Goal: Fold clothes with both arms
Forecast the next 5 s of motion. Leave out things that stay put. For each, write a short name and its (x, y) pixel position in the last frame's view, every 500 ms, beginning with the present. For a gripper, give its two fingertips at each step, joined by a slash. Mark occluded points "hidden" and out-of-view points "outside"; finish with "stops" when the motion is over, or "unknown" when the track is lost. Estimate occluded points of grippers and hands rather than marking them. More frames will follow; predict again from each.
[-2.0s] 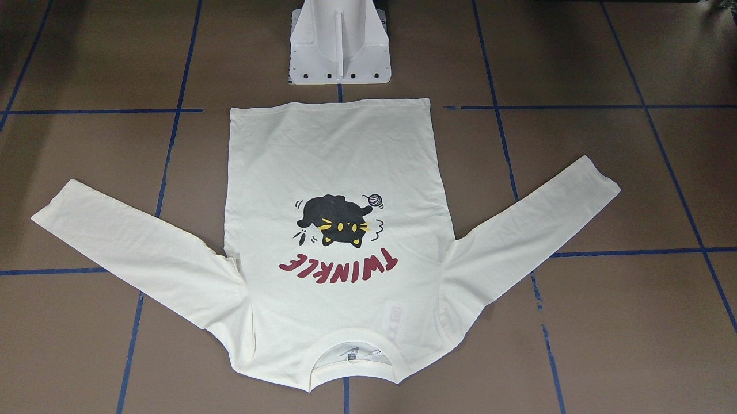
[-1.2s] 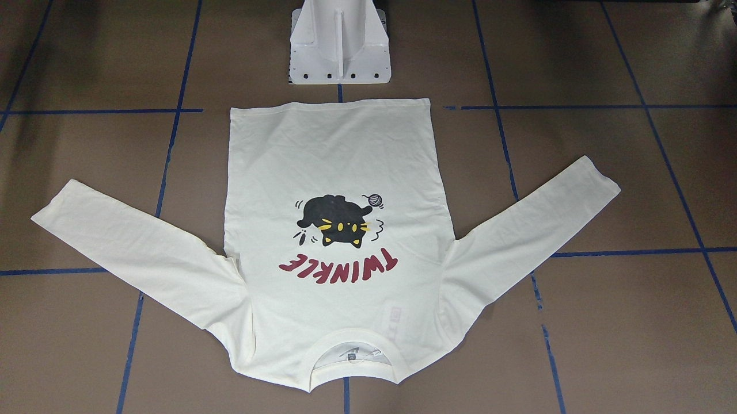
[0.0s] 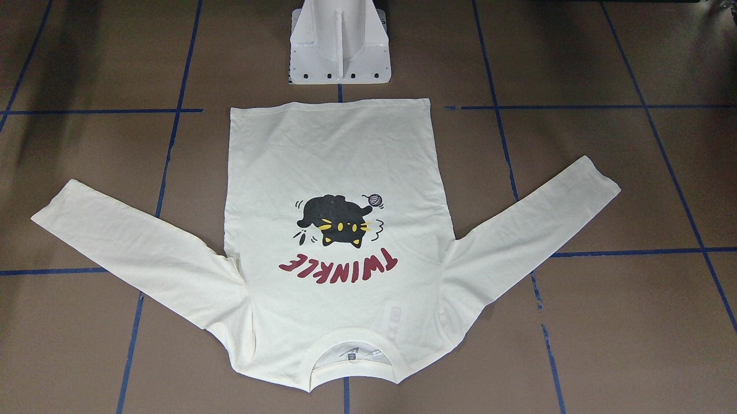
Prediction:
cream long-sleeve shirt with cat print: (334, 240) (334, 240) (334, 240) (334, 240) (334, 240) (334, 240) (336, 240) (338, 240) (348, 240) (362, 240) (365, 240)
robot's right gripper: outside (36, 205)/(6, 209) (53, 219)/(29, 222) (54, 217)/(30, 221) (54, 217)/(32, 220) (46, 221)/(46, 221) (51, 218)/(51, 218) (82, 215)/(81, 215) (167, 208)/(167, 208) (310, 206)/(309, 206) (403, 231)/(402, 231)

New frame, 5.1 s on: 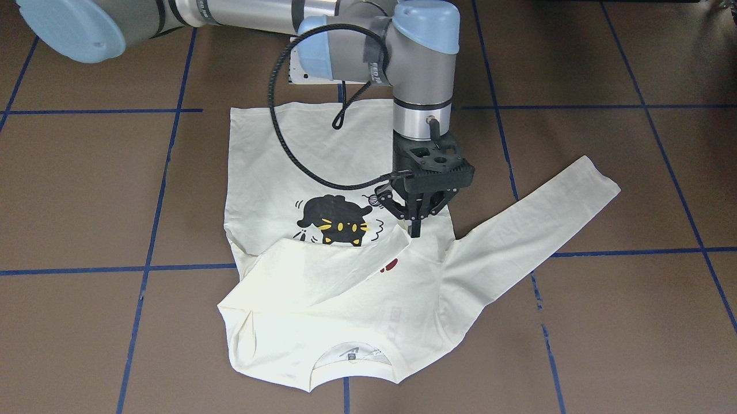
robot's left gripper: outside outside outside outside outside/(690, 214) (689, 198)/(642, 179) (633, 180)/(596, 160) (611, 172)/(578, 152) (607, 172)/(575, 151) (607, 173)/(576, 153) (600, 172)/(578, 157)
robot's right gripper: (412, 234)/(411, 234) (443, 240)/(443, 240) (482, 230)/(453, 230) (469, 241)/(412, 241) (323, 280)/(259, 290) (157, 275)/(91, 292) (105, 250)/(40, 265) (97, 237)/(32, 253) stops

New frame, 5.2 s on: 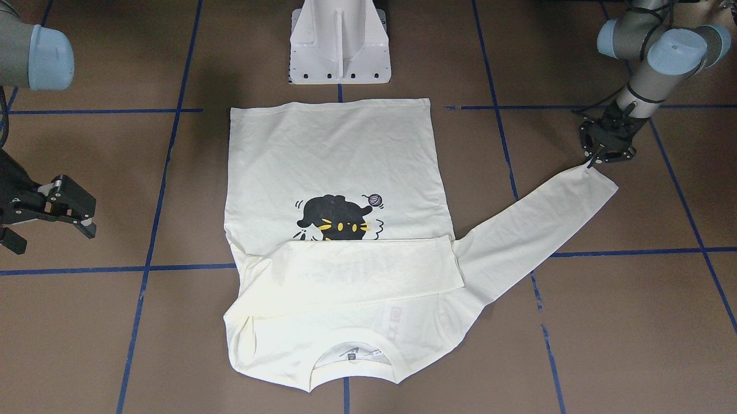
cream long-sleeve shirt with cat print: (366, 240) (366, 241) (366, 242) (358, 243) (346, 244) stops
robot's left gripper: (590, 168)/(583, 164) (597, 172)/(596, 171) (622, 212)/(620, 211) (571, 246)/(569, 245) (423, 240)/(421, 239) (311, 236)/(309, 235) (287, 246)/(278, 244) (281, 235)/(233, 222) (311, 228)/(262, 212) (430, 235)/(381, 214) (551, 257)/(500, 229)
robot's right gripper: (93, 233)/(29, 248) (92, 233)/(28, 248) (54, 234)/outside outside outside outside outside outside (31, 226)/outside (154, 240)/(96, 251) (259, 281)/(209, 279)

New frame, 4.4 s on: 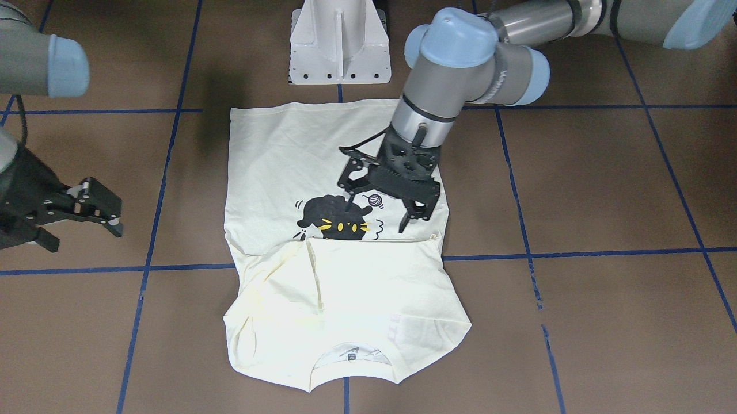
robot's left gripper: (396, 230)/(347, 211) (515, 252)/(464, 226) (615, 260)/(561, 230) (636, 260)/(582, 229) stops
robot's right gripper: (118, 232)/(59, 246) (231, 270)/(178, 272) (310, 296)/(265, 287) (335, 306)/(295, 293) (334, 312)/(294, 300) (326, 312)/(294, 307) (321, 313)/(309, 312) (319, 313)/(314, 312) (330, 312)/(289, 309) (322, 314)/(291, 311) (312, 315)/(311, 315)

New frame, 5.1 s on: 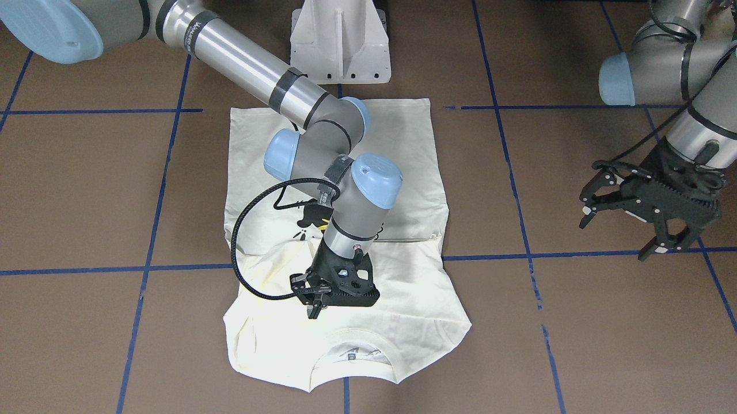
robot's left gripper: (638, 257)/(584, 227) (637, 256)/(583, 227) (636, 256)/(582, 227) (635, 256)/(581, 227) (634, 253)/(579, 226) (586, 199)/(538, 180) (494, 144)/(454, 134) (432, 113)/(411, 112) (429, 101)/(411, 102) (434, 102)/(417, 104) (434, 103)/(418, 105)
robot's right gripper: (311, 315)/(311, 315) (280, 298)/(280, 298) (247, 276)/(246, 276) (241, 264)/(231, 264) (251, 256)/(221, 257) (256, 204)/(208, 208) (231, 155)/(193, 160) (233, 125)/(202, 125) (242, 119)/(212, 119) stops

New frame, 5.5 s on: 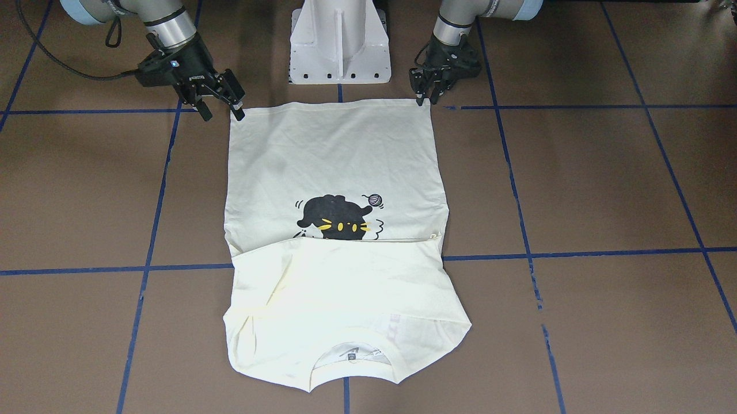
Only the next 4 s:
robot's left gripper: (432, 103)/(418, 105) (426, 104)/(421, 104) (422, 103)/(422, 103) (420, 102)/(419, 102) (417, 104)/(417, 104) stops
robot's right gripper: (241, 120)/(211, 120) (241, 120)/(211, 120) (241, 121)/(211, 121) (235, 125)/(209, 120) (236, 122)/(214, 115) (240, 116)/(220, 110) (243, 113)/(227, 109) (244, 114)/(231, 110) (239, 113)/(237, 113)

